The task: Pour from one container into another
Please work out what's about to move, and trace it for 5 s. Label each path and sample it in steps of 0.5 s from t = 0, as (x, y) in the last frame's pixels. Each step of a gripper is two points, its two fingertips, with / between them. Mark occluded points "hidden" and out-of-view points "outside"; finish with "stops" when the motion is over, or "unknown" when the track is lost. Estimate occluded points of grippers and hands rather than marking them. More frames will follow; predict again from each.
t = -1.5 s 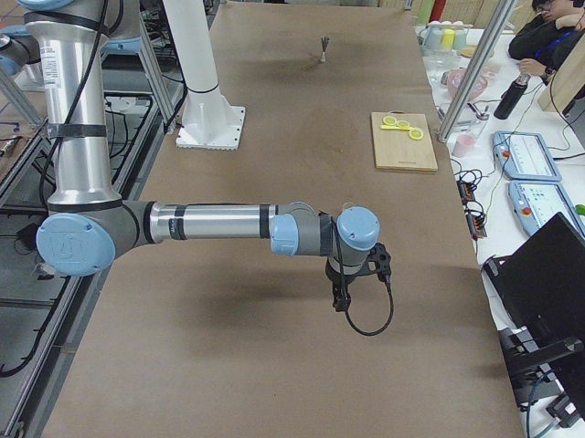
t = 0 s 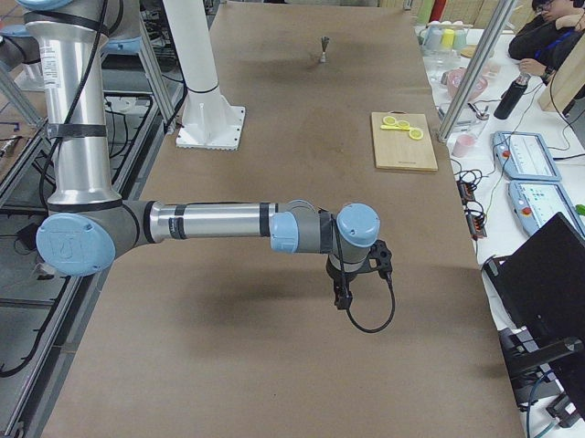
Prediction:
robot's right gripper: (333, 271)/(339, 302) (333, 271)/(338, 303) (333, 271)/(338, 303) (333, 271)/(338, 302) (333, 271)/(339, 302) (333, 270)/(339, 302) (333, 269)/(339, 301) (341, 263)/(348, 294) (354, 251)/(363, 280) (364, 239)/(379, 266) (364, 232)/(385, 252)

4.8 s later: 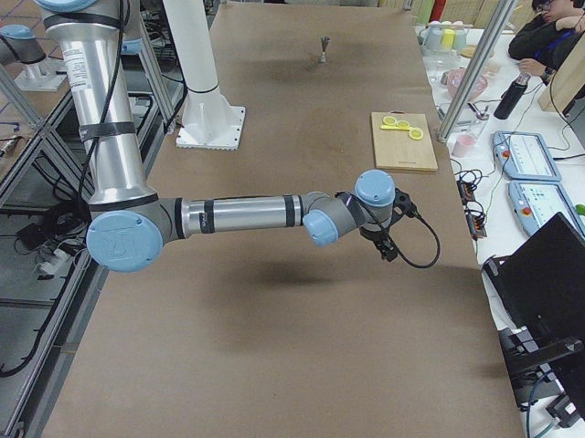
robot's left gripper: outside outside outside outside outside outside outside outside outside outside outside/(328, 7)
robot's right gripper: (365, 234)/(385, 256) (360, 232)/(383, 249) (351, 230)/(376, 241) (346, 226)/(372, 234) (346, 227)/(372, 232) (346, 222)/(372, 226) (344, 217)/(369, 220) (344, 216)/(368, 218) (344, 213)/(368, 216) stops

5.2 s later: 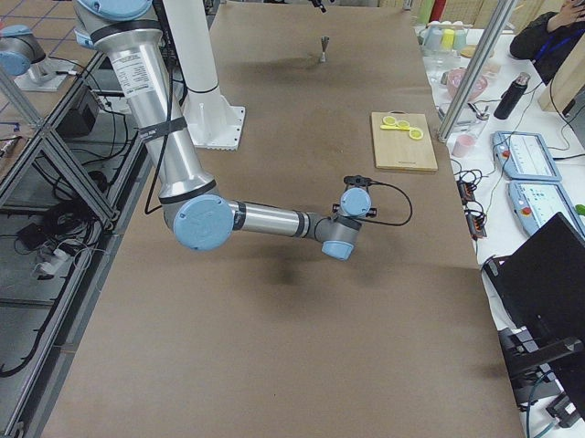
robot's left gripper: (335, 2)/(327, 12) (330, 5)/(322, 15) (325, 9)/(319, 18) (320, 15)/(316, 24) (313, 31)/(310, 40) (312, 40)/(310, 50) (313, 41)/(313, 50) (316, 45)/(318, 53) (321, 44)/(323, 52) (326, 47)/(328, 55) (331, 50)/(332, 52)
robot's right gripper: (345, 211)/(365, 214) (344, 210)/(363, 213) (343, 211)/(361, 213) (346, 213)/(359, 215) (349, 211)/(362, 213) (361, 206)/(374, 207) (370, 190)/(383, 192) (370, 173)/(383, 175) (364, 155)/(378, 157) (357, 147)/(371, 149) (356, 145)/(370, 147)

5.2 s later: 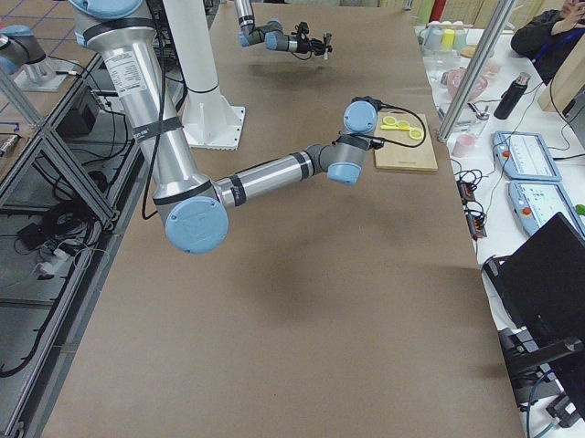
small clear glass cup: hidden hidden hidden hidden (363, 120) (361, 111) (360, 101) (361, 91) (363, 82) (363, 76) (361, 74)
steel jigger: (326, 47) (336, 52) (345, 58) (358, 62) (373, 64) hidden hidden hidden hidden (345, 85) (344, 82)
robot's left gripper: (332, 48)/(333, 50) (336, 45)/(337, 47) (343, 57)/(343, 60) (369, 68)/(368, 71) (378, 73)/(377, 77) (370, 83)/(368, 87) (364, 90)/(362, 93) (359, 93)/(356, 96) (355, 91)/(352, 94) stops
robot's right gripper: (355, 144)/(369, 146) (354, 141)/(368, 143) (351, 130)/(365, 133) (353, 124)/(367, 126) (357, 119)/(371, 120) (357, 113)/(371, 113) (353, 102)/(367, 102) (355, 86)/(370, 86) (356, 83)/(370, 83) stops

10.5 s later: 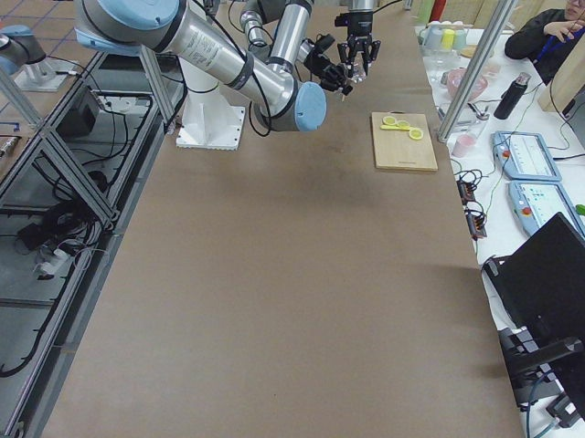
small clear glass cup: (358, 71) (361, 70) (364, 70) (364, 78) (360, 96) (356, 114) (349, 135) (347, 153) hidden hidden hidden
steel jigger: (346, 86) (346, 82) (346, 79) hidden hidden hidden (329, 36) (328, 36) (330, 37) (333, 41) (335, 43)
robot's left gripper: (353, 90)/(350, 94) (353, 89)/(350, 92) (354, 82)/(351, 85) (358, 73)/(356, 77) (357, 62)/(355, 65) (347, 47)/(345, 49) (334, 38)/(334, 40) (334, 38)/(334, 40) (335, 34)/(336, 36) (338, 38)/(339, 40) (340, 44)/(341, 47)
robot's right gripper: (352, 78)/(365, 77) (350, 76)/(363, 74) (357, 76)/(371, 74) (357, 86)/(372, 83) (356, 102)/(370, 99) (348, 123)/(362, 121) (340, 143)/(354, 141) (338, 164)/(351, 162) (326, 165)/(338, 164) (314, 166)/(326, 164) (309, 168)/(321, 167)

